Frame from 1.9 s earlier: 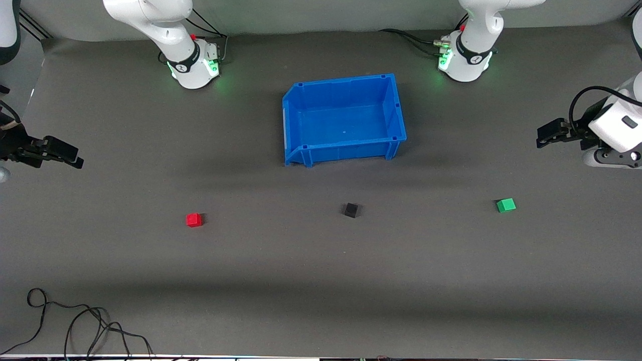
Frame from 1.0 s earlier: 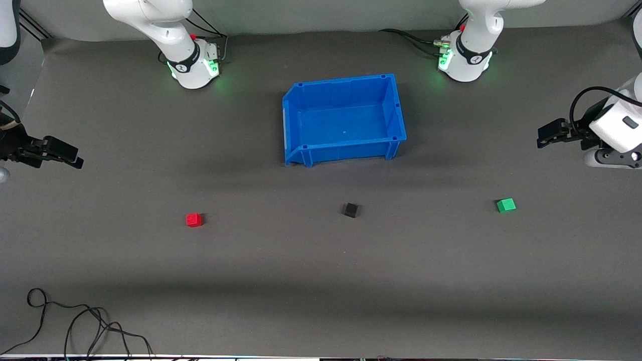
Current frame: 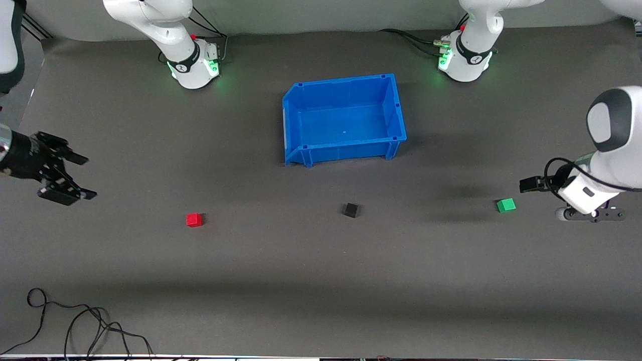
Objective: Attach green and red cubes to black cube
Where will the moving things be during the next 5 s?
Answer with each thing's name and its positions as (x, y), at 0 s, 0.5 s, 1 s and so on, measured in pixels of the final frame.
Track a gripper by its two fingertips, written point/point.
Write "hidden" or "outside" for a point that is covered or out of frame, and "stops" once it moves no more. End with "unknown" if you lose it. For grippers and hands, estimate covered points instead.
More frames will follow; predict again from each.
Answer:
red cube: (195, 220) (195, 220) (195, 220) (195, 220) (195, 220) (195, 220) (194, 221) (219, 224) (264, 222) (299, 217) (319, 211)
green cube: (507, 205) (507, 205) (507, 205) (507, 205) (504, 205) (492, 207) (457, 210) (403, 213) (368, 213) (356, 213) (355, 213)
robot's left gripper: (522, 189)/(555, 189) (514, 202)/(544, 200) (503, 206)/(530, 205) (492, 206)/(517, 204) (494, 208)/(513, 207) (492, 212)/(503, 209) (455, 217)/(461, 209) (400, 220)/(404, 210) (368, 223)/(369, 212) (354, 220)/(356, 210) (354, 220)/(356, 210)
robot's right gripper: (87, 164)/(95, 196) (124, 181)/(127, 213) (158, 199)/(156, 227) (183, 204)/(181, 230) (191, 208)/(189, 233) (195, 211)/(194, 230) (195, 216)/(195, 227) (211, 223)/(210, 234) (268, 218)/(266, 230) (303, 214)/(299, 225) (322, 207)/(319, 218)

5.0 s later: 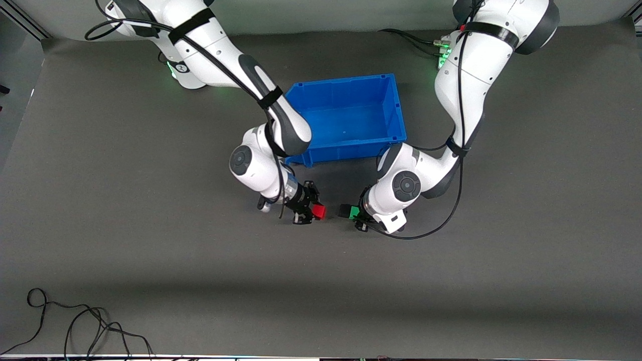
red cube: (318, 212) (329, 210) stops
robot's left gripper: (354, 220)/(356, 210) (354, 220)/(356, 210) (355, 222)/(357, 210) (358, 231)/(361, 206) (390, 228)/(398, 200) (467, 187)/(491, 162) (535, 152)/(570, 142) (530, 156)/(567, 150) (526, 152)/(563, 147) (526, 152)/(566, 150) (530, 152)/(570, 150)
robot's right gripper: (320, 208)/(317, 219) (335, 204)/(332, 215) (336, 206)/(332, 218) (335, 204)/(328, 228) (305, 201)/(303, 229) (239, 187)/(249, 217) (172, 166)/(195, 192) (86, 160)/(118, 174) (41, 160)/(80, 163) stops

